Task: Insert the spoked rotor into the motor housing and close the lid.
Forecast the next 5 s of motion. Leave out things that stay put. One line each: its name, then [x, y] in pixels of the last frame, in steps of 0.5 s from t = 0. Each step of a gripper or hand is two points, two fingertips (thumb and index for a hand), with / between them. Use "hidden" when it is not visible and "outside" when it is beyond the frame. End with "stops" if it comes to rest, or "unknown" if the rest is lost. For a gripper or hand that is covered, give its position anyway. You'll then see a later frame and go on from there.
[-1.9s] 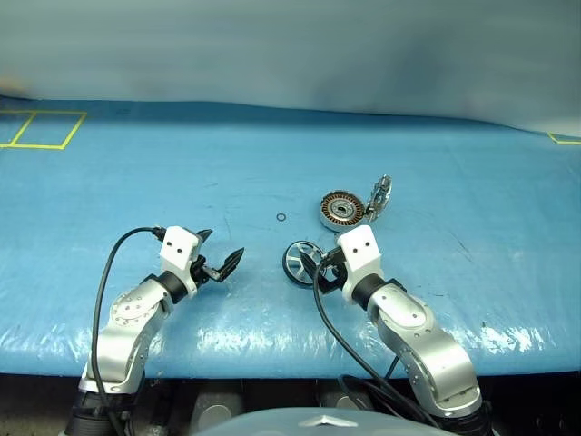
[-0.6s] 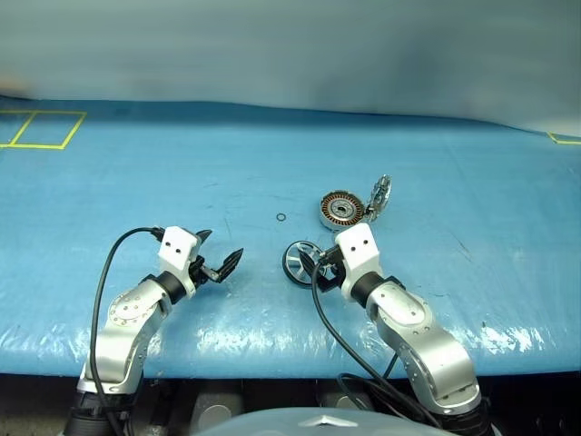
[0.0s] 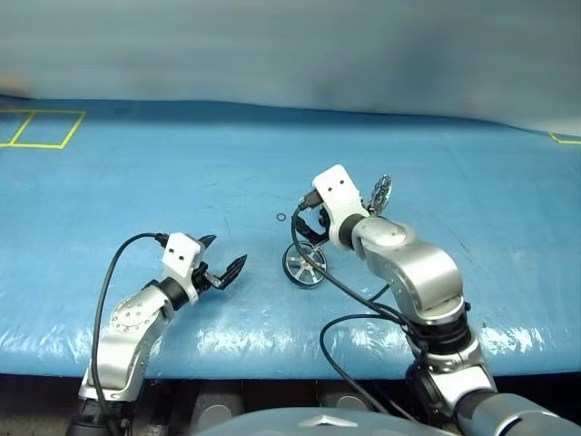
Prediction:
motor housing with copper coils: [342, 211] [342, 211] [342, 211] [336, 208] [317, 202] [241, 198] [246, 223] [245, 239] [242, 243] stops
round metal motor lid: [379, 197] [379, 197] [379, 197] [369, 192] [355, 182] [277, 169] [270, 192] [263, 204] [251, 202] stops
left gripper: [217, 236]/[247, 255] [220, 241]/[251, 261] [222, 241]/[253, 262] [217, 241]/[249, 261] [207, 233]/[241, 253] [194, 248]/[230, 268] [190, 255]/[226, 274] [190, 251]/[227, 271] [196, 251]/[231, 270] [205, 252]/[239, 274] [211, 253]/[243, 277]
right gripper: [293, 217]/[329, 197] [305, 218]/[340, 195] [309, 217]/[345, 194] [315, 218]/[345, 193] [303, 219]/[330, 189] [240, 226]/[251, 186] [243, 249]/[251, 208] [250, 267]/[251, 220] [240, 264]/[247, 217] [285, 228]/[307, 194] [276, 222]/[301, 197]

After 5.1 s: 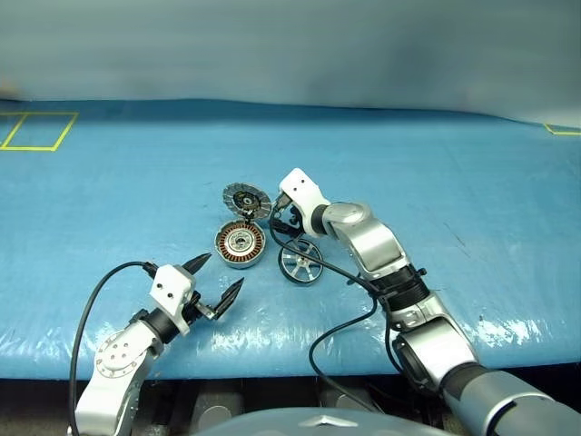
motor housing with copper coils: [241, 243] [241, 243] [241, 243] [300, 142] [386, 235] [386, 237] [387, 238] [387, 238] [387, 238] [368, 233] [322, 222]
round metal motor lid: [249, 201] [249, 201] [247, 201] [350, 113] [431, 212] [440, 214] hidden hidden [443, 215] [419, 207] [358, 187]
left gripper: [212, 253]/[244, 278] [212, 254]/[244, 278] [211, 257]/[242, 280] [211, 257]/[242, 280] [212, 256]/[244, 280] [213, 255]/[245, 279] [216, 257]/[248, 281] [220, 256]/[251, 281] stops
right gripper: [271, 223]/[296, 199] [267, 222]/[288, 204] [271, 219]/[281, 212] [273, 219]/[278, 215] [270, 223]/[284, 210] [299, 198]/[323, 181] [340, 197]/[367, 179] [351, 220]/[380, 197] [362, 243]/[393, 214] [351, 250]/[380, 218] [311, 243]/[331, 207]
human hand: outside outside [241, 201]/[239, 185] [359, 103]/[368, 87] [452, 212]/[457, 199] outside outside outside outside outside outside

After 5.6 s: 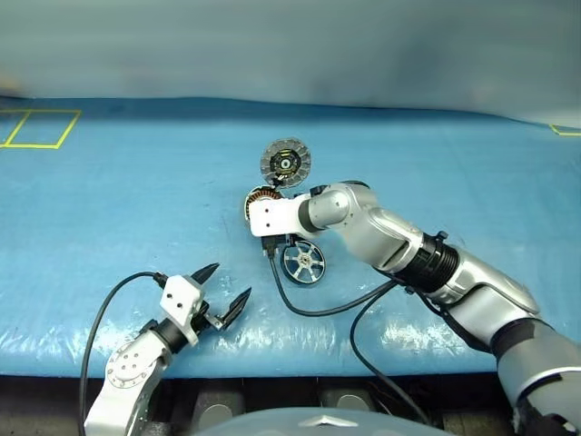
motor housing with copper coils: [267, 208] [254, 221] [248, 231] [242, 240] stops
round metal motor lid: [285, 163] [265, 174] [253, 184] [242, 192] [237, 192] stops
small black ring: hidden hidden hidden hidden hidden hidden [278, 218] [285, 217] [290, 209] hidden hidden
right gripper: [263, 235]/[271, 194] [261, 239]/[269, 195] [264, 235]/[275, 191] [267, 231]/[284, 193] [265, 223]/[293, 201] [263, 218]/[290, 202] [268, 224]/[288, 211] [280, 220]/[290, 213] [284, 212]/[288, 209] [265, 223]/[268, 221] [246, 234]/[249, 232]

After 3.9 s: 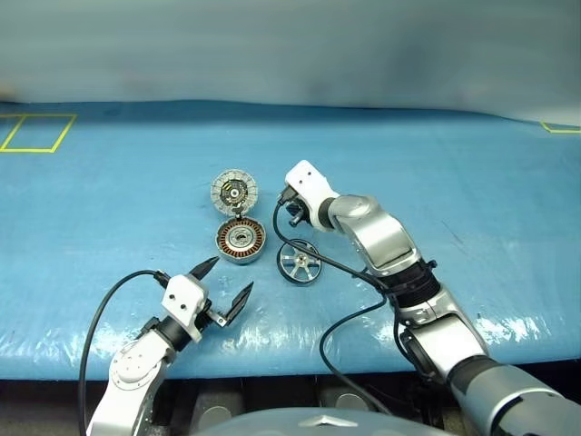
small black ring: [290, 209] hidden hidden hidden hidden hidden hidden hidden [242, 237] stops
right gripper: [288, 210]/[291, 207] [269, 221]/[272, 218] [249, 232]/[253, 229] [238, 239]/[242, 236] [239, 238]/[242, 235] [239, 237]/[243, 235] [240, 238]/[244, 235] [242, 239]/[246, 236] [248, 233]/[252, 230] [286, 222]/[293, 217] [303, 258]/[313, 247]

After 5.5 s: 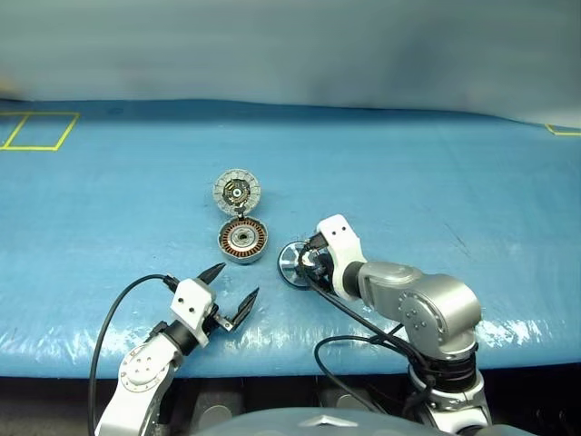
spoked rotor: [300, 265] [298, 265] [296, 265] [297, 251] [297, 236] [279, 225] [260, 231] [241, 237] stops
left gripper: [225, 263]/[259, 288] [224, 265]/[258, 289] [223, 265]/[257, 289] [224, 264]/[257, 288] [224, 263]/[258, 287] [222, 262]/[256, 286] [220, 264]/[254, 287] [217, 266]/[252, 288] [216, 266]/[252, 288] [206, 257]/[241, 276] [165, 215]/[201, 223]
right gripper: [300, 266]/[310, 257] [297, 267]/[304, 260] [294, 267]/[300, 261] [294, 255]/[300, 248] [294, 242]/[300, 236] [276, 232]/[281, 225] [258, 237]/[263, 230] [240, 243]/[245, 236] [234, 256]/[251, 227] [236, 242]/[239, 238] [271, 246]/[273, 243]

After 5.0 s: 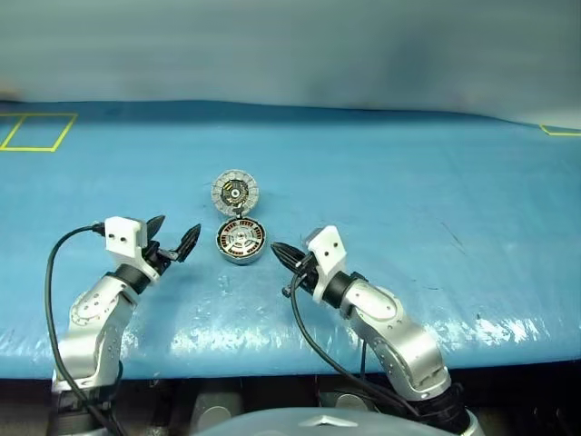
round metal motor lid: [235, 193] [235, 193] [235, 193] [240, 192] [246, 193] [254, 205] [253, 210] [251, 217] [251, 224] [247, 233] [247, 235]
left gripper: [165, 215]/[201, 223] [211, 183]/[213, 184] [235, 163]/[238, 166] [208, 155]/[210, 158] [240, 163]/[242, 165] [249, 193]/[248, 197] [242, 216]/[244, 220] [237, 244]/[241, 248] [230, 245]/[233, 247] [234, 263]/[238, 264] [231, 264]/[234, 266]
right gripper: [271, 246]/[273, 243] [273, 258]/[276, 255] [284, 261]/[287, 258] [288, 263]/[290, 261] [297, 268]/[300, 265] [302, 266]/[306, 263] [289, 230]/[293, 227] [275, 190]/[279, 187] [268, 190]/[271, 187] [249, 216]/[251, 213] [228, 238]/[231, 234]

